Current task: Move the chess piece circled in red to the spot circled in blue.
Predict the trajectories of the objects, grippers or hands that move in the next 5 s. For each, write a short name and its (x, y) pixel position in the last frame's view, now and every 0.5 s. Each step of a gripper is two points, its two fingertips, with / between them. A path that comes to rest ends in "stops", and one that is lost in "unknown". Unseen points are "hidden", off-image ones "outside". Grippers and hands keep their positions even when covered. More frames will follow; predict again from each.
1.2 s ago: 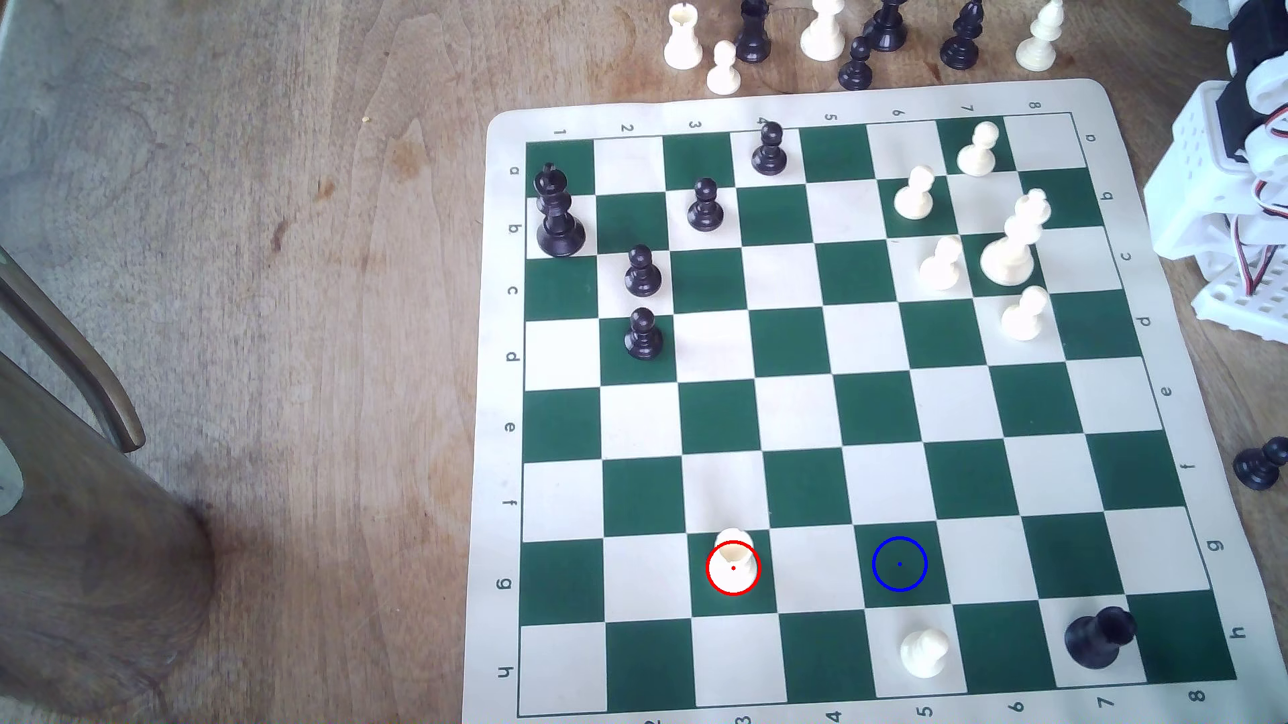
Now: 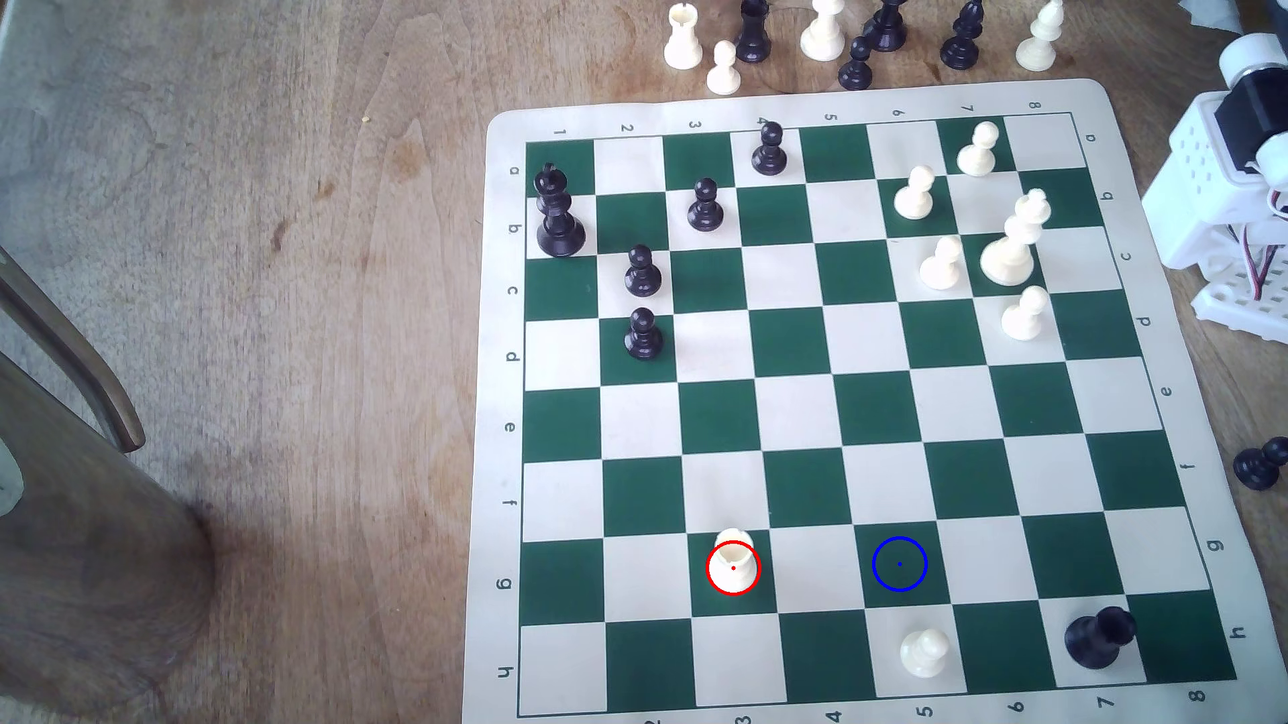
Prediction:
gripper: outside outside (852, 213)/(852, 213) (730, 505)/(730, 506) (699, 515)/(703, 563) (724, 542)/(730, 589) (717, 537)/(724, 584) (696, 506)/(701, 553) (731, 546)/(739, 593) (726, 534)/(732, 579) (718, 536)/(720, 551)

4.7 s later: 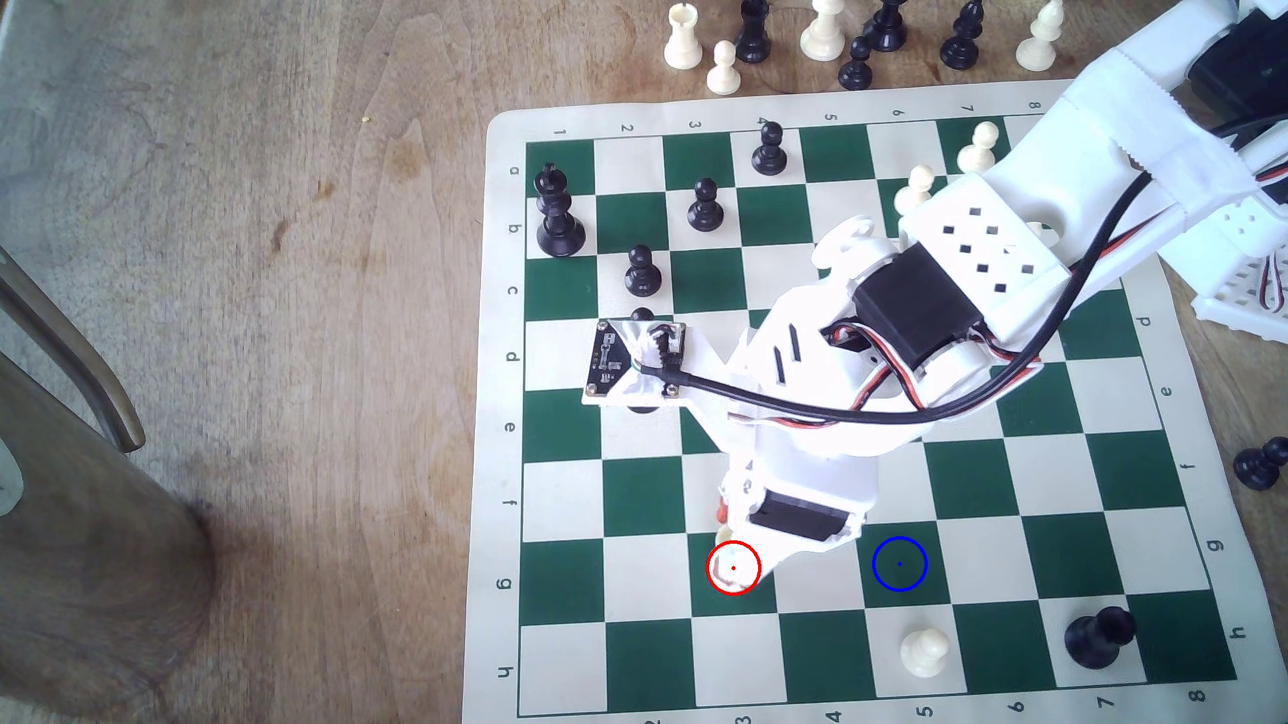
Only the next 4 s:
white rook: (732, 559) (732, 553) (731, 523) (875, 463) (889, 497) (902, 532) (909, 553) stops
gripper: (720, 536)/(725, 566) (718, 536)/(720, 551) (717, 506)/(719, 522) (859, 451)/(864, 465) (899, 519)/(906, 533) (891, 543)/(899, 557) (893, 545)/(902, 563) (859, 514)/(888, 581) (775, 233)/(785, 285)

